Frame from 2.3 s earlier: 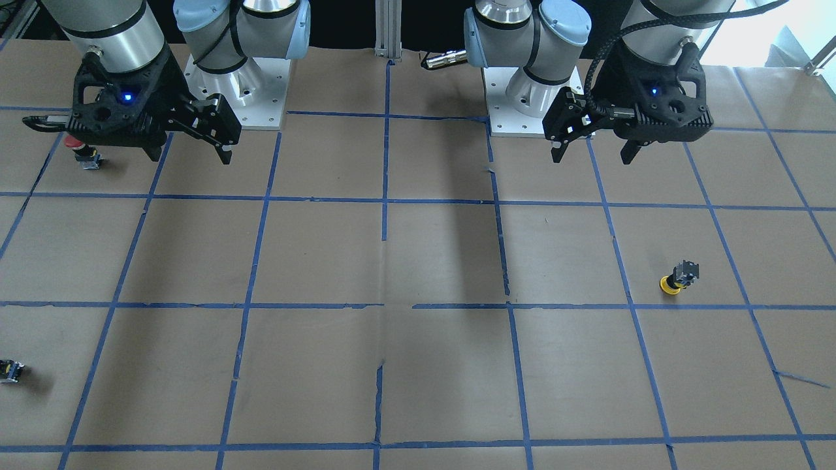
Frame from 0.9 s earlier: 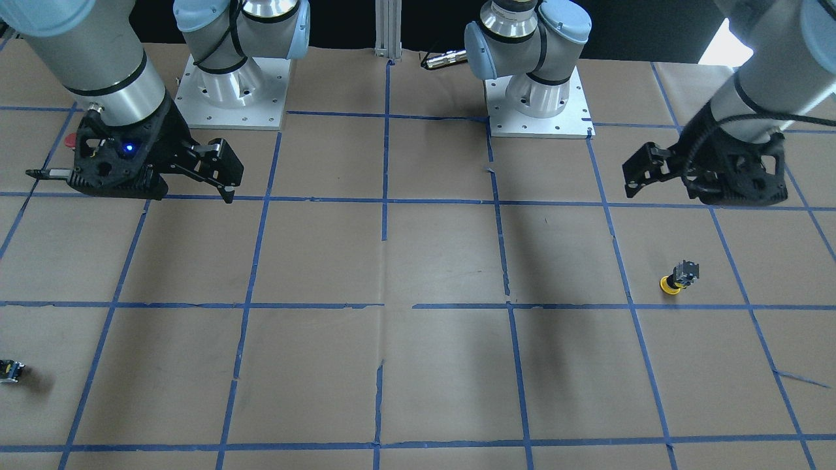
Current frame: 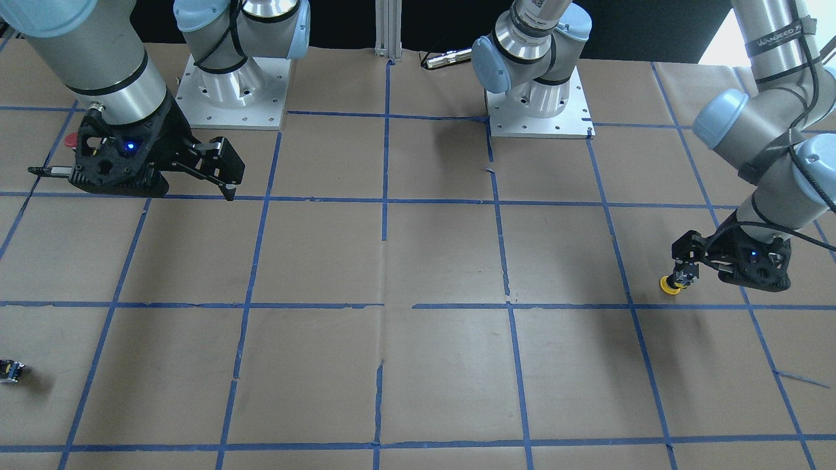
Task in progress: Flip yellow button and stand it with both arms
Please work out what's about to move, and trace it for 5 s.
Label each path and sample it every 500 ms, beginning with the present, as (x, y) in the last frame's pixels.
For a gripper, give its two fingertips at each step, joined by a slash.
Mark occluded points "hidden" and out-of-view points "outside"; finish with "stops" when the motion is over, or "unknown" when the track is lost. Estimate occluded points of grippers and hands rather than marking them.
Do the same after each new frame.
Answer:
yellow push button: (679, 277) (679, 277) (679, 277) (674, 275) (632, 259) (590, 243) (513, 196) (432, 133) (367, 78) (356, 67) (353, 61)
robot's left gripper: (728, 275)/(678, 265) (717, 274)/(671, 260) (713, 278)/(668, 263) (698, 278)/(671, 269) (686, 277)/(670, 271) (633, 258)/(619, 251) (526, 196)/(515, 186) (439, 138)/(431, 124) (383, 82)/(377, 63) (372, 76)/(367, 58) (369, 69)/(365, 50)
robot's right gripper: (229, 195)/(165, 191) (230, 191)/(167, 187) (222, 162)/(157, 157) (219, 158)/(153, 153) (220, 158)/(155, 153) (220, 159)/(156, 153) (253, 167)/(198, 158) (273, 178)/(241, 159) (279, 144)/(271, 121) (298, 95)/(297, 74) (318, 99)/(316, 73)

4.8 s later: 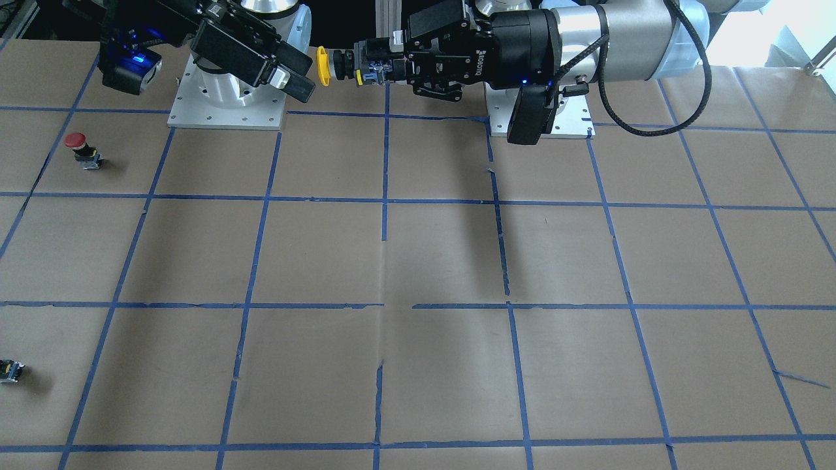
yellow push button: (353, 63) (353, 59) (353, 57) (355, 59) (358, 60) (340, 67) (309, 85) (239, 134) (169, 183) (113, 214) (64, 234)
robot's left gripper: (370, 72)/(365, 54) (368, 68)/(365, 49) (368, 67)/(365, 49) (368, 64)/(365, 46) (369, 66)/(365, 45) (380, 72)/(372, 25) (412, 111)/(392, 74) (479, 172)/(443, 161) (556, 195)/(507, 200) (606, 175)/(546, 179) (610, 162)/(549, 164)
robot's right gripper: (311, 94)/(310, 70) (325, 93)/(324, 66) (330, 86)/(330, 60) (336, 88)/(336, 72) (336, 85)/(336, 73) (333, 87)/(333, 75) (274, 112)/(279, 100) (208, 158)/(204, 152) (166, 189)/(147, 190) (108, 219)/(83, 225) (65, 233)/(39, 241)

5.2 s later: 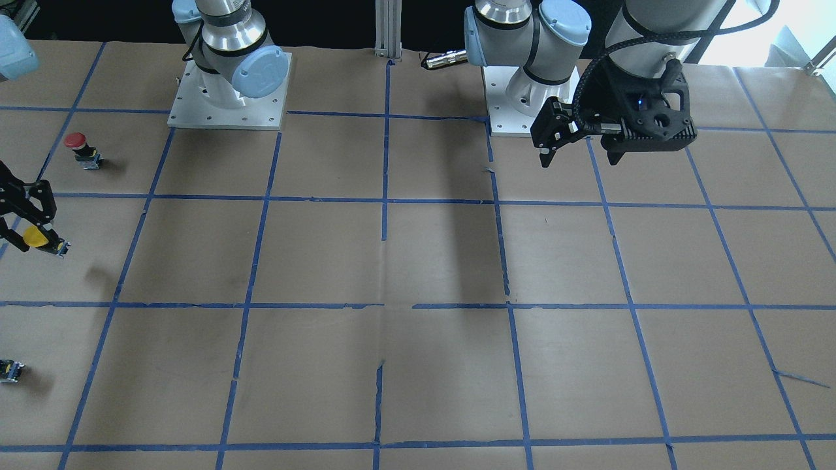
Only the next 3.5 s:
robot's right gripper: (52, 240)/(27, 248) (45, 245)/(22, 253) (51, 246)/(28, 254) (55, 229)/(6, 245) (35, 199)/outside (68, 145)/(7, 145) (181, 115)/(119, 110) (216, 109)/(154, 103)

